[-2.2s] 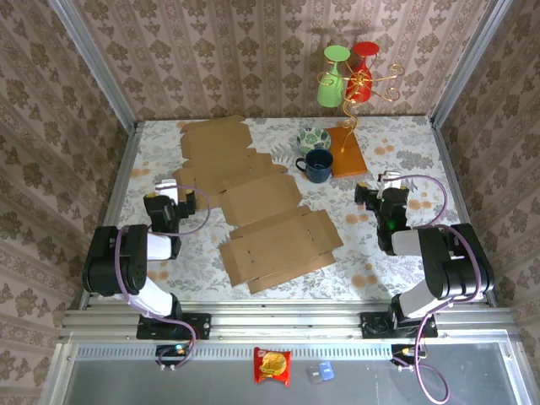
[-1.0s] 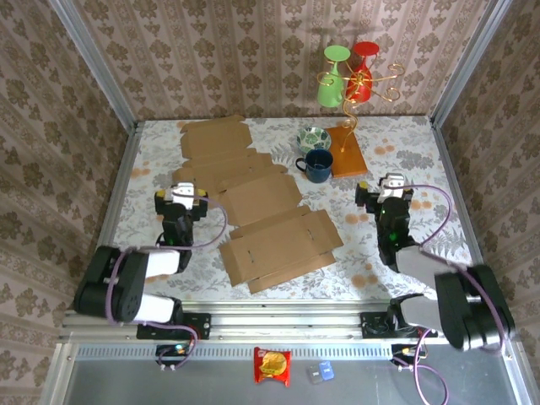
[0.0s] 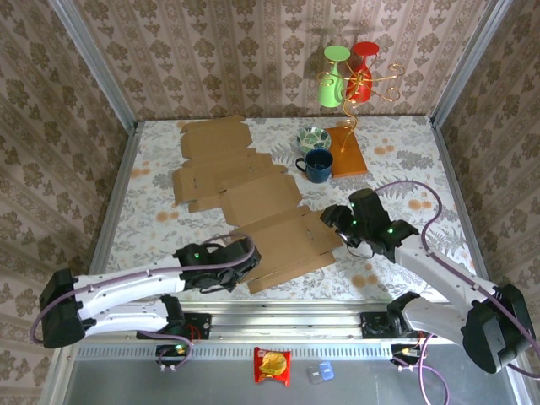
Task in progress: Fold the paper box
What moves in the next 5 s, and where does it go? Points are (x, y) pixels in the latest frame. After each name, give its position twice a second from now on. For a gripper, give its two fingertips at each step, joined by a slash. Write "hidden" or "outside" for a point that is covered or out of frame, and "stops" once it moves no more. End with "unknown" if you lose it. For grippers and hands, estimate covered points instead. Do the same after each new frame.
brown cardboard box: (273, 228) (273, 228) (275, 224) (276, 222) (276, 221) (277, 219) (277, 217) (277, 216) (275, 211) (273, 209) (271, 207)
robot's left gripper: (238, 274)/(253, 257) (245, 286)/(260, 269) (248, 276)/(258, 265) (250, 265)/(250, 265) (252, 263)/(255, 258) (247, 270)/(254, 258) (246, 269)/(255, 254) (243, 266)/(250, 251) (243, 253)/(244, 252) (241, 248)/(241, 248) (240, 245)/(240, 244)
robot's right gripper: (323, 217)/(335, 229) (314, 222)/(324, 235) (317, 229)/(326, 243) (318, 237)/(326, 252) (306, 251)/(314, 267) (321, 215)/(326, 228) (328, 216)/(333, 226) (328, 218)/(333, 227) (328, 218)/(332, 226) (329, 219)/(333, 226) (305, 237)/(314, 253)

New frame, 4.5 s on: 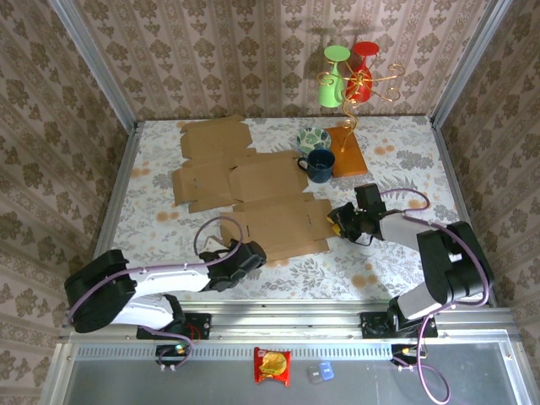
brown cardboard box: (273, 209) (271, 207) (268, 205) (264, 202) (259, 199) (257, 179) (265, 170) (299, 185) (326, 199) (319, 207) (311, 214)
robot's left gripper: (241, 248)/(241, 248) (240, 245)/(240, 244) (239, 244)/(239, 244) (239, 243)/(240, 242) (238, 242)/(239, 241) (214, 239)/(217, 216) (148, 203)/(157, 185) (162, 187)/(174, 173) (204, 188)/(213, 181) (228, 196)/(236, 194) (235, 201)/(243, 202)
robot's right gripper: (329, 219)/(333, 226) (305, 237)/(313, 253) (285, 241)/(291, 255) (282, 234)/(284, 241) (280, 231)/(280, 231) (267, 191)/(267, 192) (255, 138)/(255, 139) (292, 150)/(292, 150) (317, 167)/(317, 168) (313, 176)/(313, 177) (307, 180)/(308, 180)

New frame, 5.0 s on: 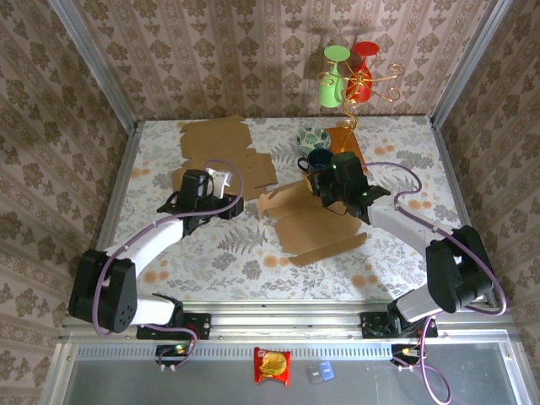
brown cardboard box: (311, 214) (310, 214) (312, 214) (315, 215) (316, 215) (315, 217) (313, 220) (310, 221) (306, 220) (299, 210) (291, 192)
robot's left gripper: (235, 201)/(243, 202) (243, 201)/(252, 205) (249, 201)/(258, 206) (266, 198)/(271, 204) (271, 200)/(276, 207) (274, 200)/(280, 205) (273, 199)/(280, 204) (273, 201)/(279, 203) (274, 201)/(275, 201) (264, 186)/(266, 187) (259, 165)/(260, 166)
robot's right gripper: (308, 180)/(308, 180) (306, 179)/(306, 179) (305, 176)/(305, 177) (305, 177)/(305, 177) (304, 176)/(304, 176) (305, 179)/(305, 180) (304, 179)/(304, 180) (303, 182)/(303, 182) (305, 183)/(305, 184) (326, 156)/(333, 172) (368, 137)/(374, 145)

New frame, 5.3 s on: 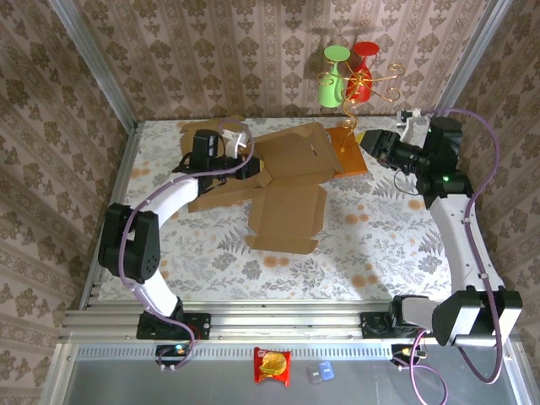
brown cardboard box: (289, 186) (287, 187) (284, 192) (284, 187) (283, 183) (282, 179) (280, 177) (280, 176) (278, 181) (278, 184) (277, 190)
robot's left gripper: (262, 164)/(263, 164) (265, 176)/(266, 176) (265, 179)/(265, 179) (262, 175)/(263, 175) (262, 173)/(263, 173) (261, 175)/(261, 175) (259, 173)/(260, 172) (259, 173)/(260, 173) (259, 175)/(260, 175) (259, 178)/(260, 177) (258, 181)/(259, 181)
robot's right gripper: (356, 137)/(362, 142) (335, 146)/(339, 149) (321, 153)/(326, 155) (334, 163)/(343, 167) (325, 178)/(331, 185) (312, 168)/(317, 175) (326, 169)/(331, 174) (331, 131)/(335, 135) (306, 136)/(311, 138) (300, 146)/(307, 146) (295, 157)/(306, 154)

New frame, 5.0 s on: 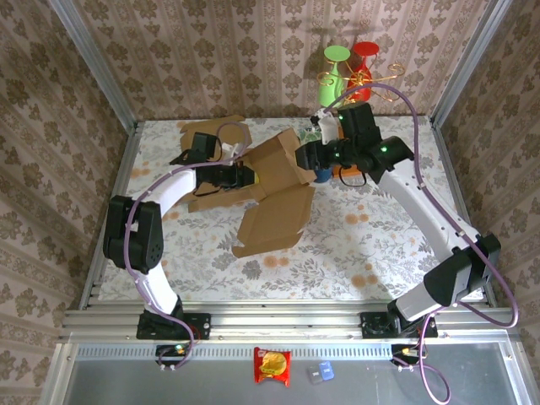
brown cardboard box: (277, 190) (282, 193) (289, 195) (297, 203) (294, 213) (292, 222) (290, 230) (291, 236) (308, 231) (318, 223) (322, 216)
robot's left gripper: (258, 181)/(259, 181) (257, 183)/(258, 183) (258, 187)/(260, 186) (262, 191)/(264, 190) (261, 199)/(263, 198) (260, 215)/(263, 215) (261, 215)/(263, 215) (257, 217)/(268, 216) (240, 199)/(250, 196) (222, 210)/(229, 207) (264, 222)/(269, 220)
robot's right gripper: (295, 157)/(306, 154) (298, 162)/(309, 157) (311, 163)/(317, 160) (327, 167)/(328, 167) (326, 181)/(327, 180) (323, 200)/(324, 199) (322, 202)/(323, 202) (325, 211)/(326, 211) (348, 227)/(349, 228) (353, 247)/(353, 248) (336, 249)/(336, 250)

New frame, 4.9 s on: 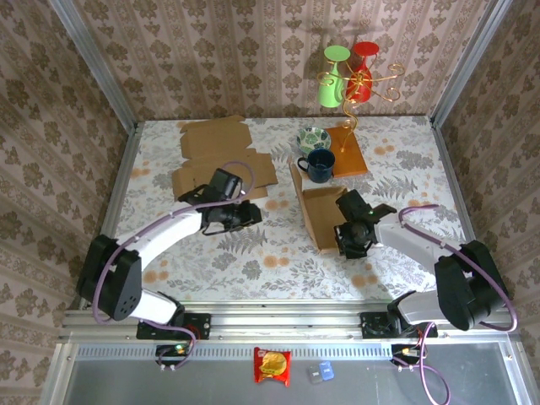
brown cardboard box: (325, 215) (312, 218) (313, 217) (310, 216) (307, 215) (305, 213) (306, 209) (307, 208) (306, 208) (303, 209) (299, 212)
robot's left gripper: (254, 221)/(260, 219) (277, 212)/(282, 209) (279, 208)/(285, 205) (281, 206)/(287, 203) (283, 202)/(289, 200) (282, 190)/(287, 188) (289, 186)/(293, 183) (291, 183)/(296, 181) (294, 179)/(298, 178) stops
robot's right gripper: (340, 249)/(340, 249) (322, 244)/(325, 256) (346, 207)/(352, 225) (337, 218)/(351, 229) (332, 225)/(339, 230) (326, 243)/(328, 247) (326, 212)/(334, 227) (337, 200)/(353, 203) (334, 210)/(347, 210) (331, 223)/(340, 225) (332, 201)/(347, 202)

